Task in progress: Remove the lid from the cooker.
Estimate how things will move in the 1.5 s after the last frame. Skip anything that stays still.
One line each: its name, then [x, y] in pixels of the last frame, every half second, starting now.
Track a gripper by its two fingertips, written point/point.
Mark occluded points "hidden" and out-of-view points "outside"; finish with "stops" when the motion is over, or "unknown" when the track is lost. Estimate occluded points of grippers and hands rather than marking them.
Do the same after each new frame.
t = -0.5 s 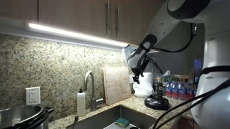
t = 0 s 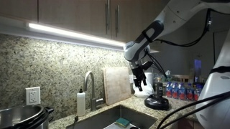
gripper: [146, 85]/[142, 91] [148, 86]/[145, 92] [148, 86]/[145, 92] [149, 81]/[143, 86]

